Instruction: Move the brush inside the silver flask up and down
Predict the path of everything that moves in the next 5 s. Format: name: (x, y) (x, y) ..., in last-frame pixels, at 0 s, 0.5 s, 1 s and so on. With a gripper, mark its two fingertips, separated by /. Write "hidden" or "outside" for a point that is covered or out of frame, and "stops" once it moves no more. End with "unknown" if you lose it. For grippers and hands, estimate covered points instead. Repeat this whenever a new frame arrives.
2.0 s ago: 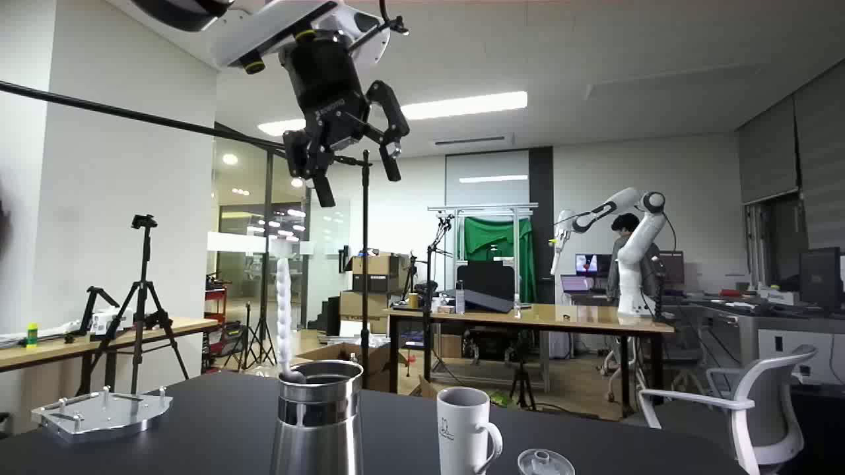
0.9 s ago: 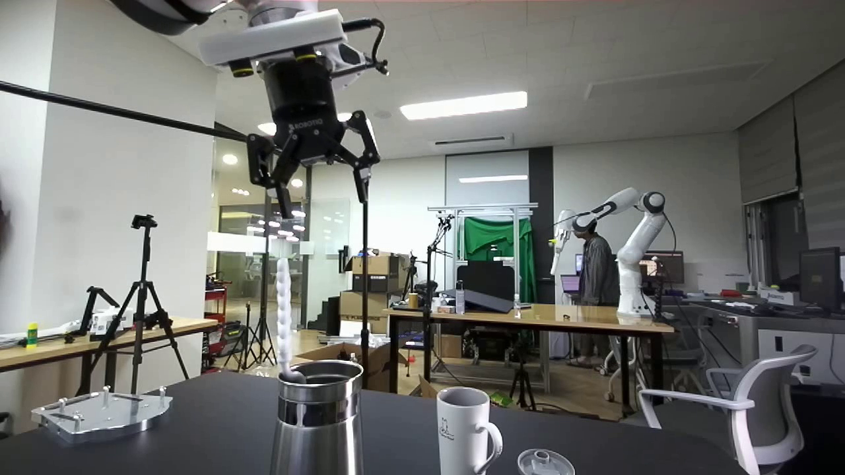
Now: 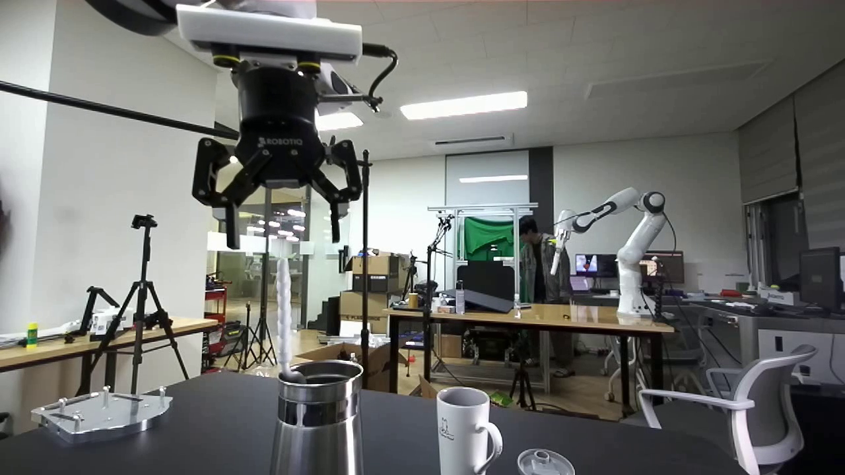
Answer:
white bottle brush: (288, 351) (288, 351) (287, 351) (287, 352) (287, 352) (287, 352) (287, 352) (288, 352) (290, 350) (303, 341) (306, 309)
silver flask: (318, 427) (318, 427) (318, 427) (318, 427) (318, 427) (318, 427) (318, 427) (318, 427) (318, 427) (294, 428) (288, 427)
gripper: (332, 242)/(240, 249) (319, 270)/(239, 281) (291, 310)/(257, 315) (297, 319)/(286, 321) (318, 308)/(262, 316) (308, 312)/(223, 311) (285, 322)/(240, 317) (328, 300)/(258, 290) (305, 311)/(266, 305) (313, 300)/(301, 298) (317, 269)/(303, 268)

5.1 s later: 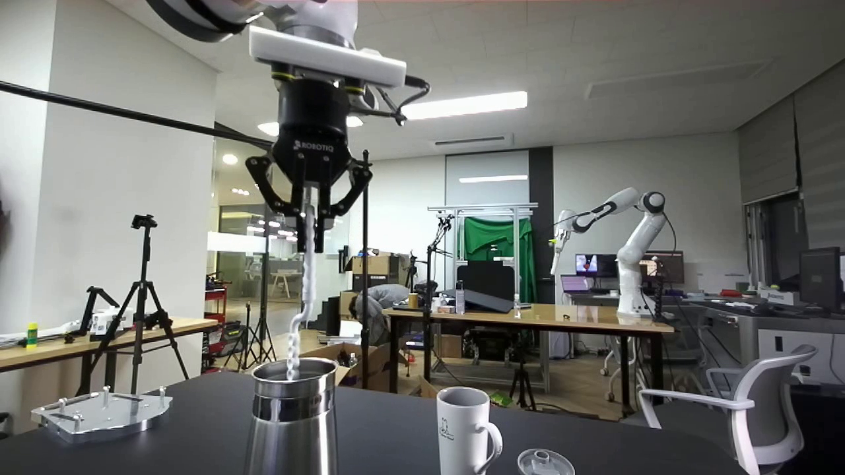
white bottle brush: (304, 298) (309, 286) (285, 340) (320, 287) (325, 286) (329, 289) (338, 310) (345, 313) (348, 306) (347, 317) (348, 330)
silver flask: (292, 426) (297, 425) (297, 425) (326, 421) (327, 421) (327, 421) (329, 420) (330, 420) (330, 420) (333, 421) (339, 423)
gripper: (317, 253)/(303, 252) (322, 230)/(309, 231) (292, 297)/(279, 298) (326, 235)/(314, 237) (291, 294)/(279, 295) (316, 269)/(304, 270) (345, 245)/(334, 244) (342, 301)/(331, 301) (361, 237)/(349, 236) (346, 292)/(334, 292) (367, 263)/(355, 265)

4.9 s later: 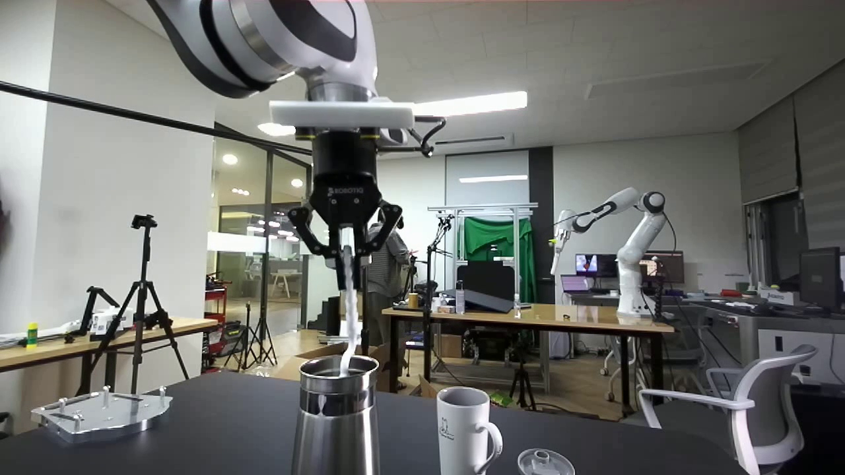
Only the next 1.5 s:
white bottle brush: (350, 329) (342, 333) (334, 338) (346, 318)
silver flask: (337, 424) (345, 423) (354, 422) (354, 422)
gripper: (357, 289)/(345, 290) (375, 221)/(363, 222) (337, 300)/(323, 300) (346, 284)/(333, 285)

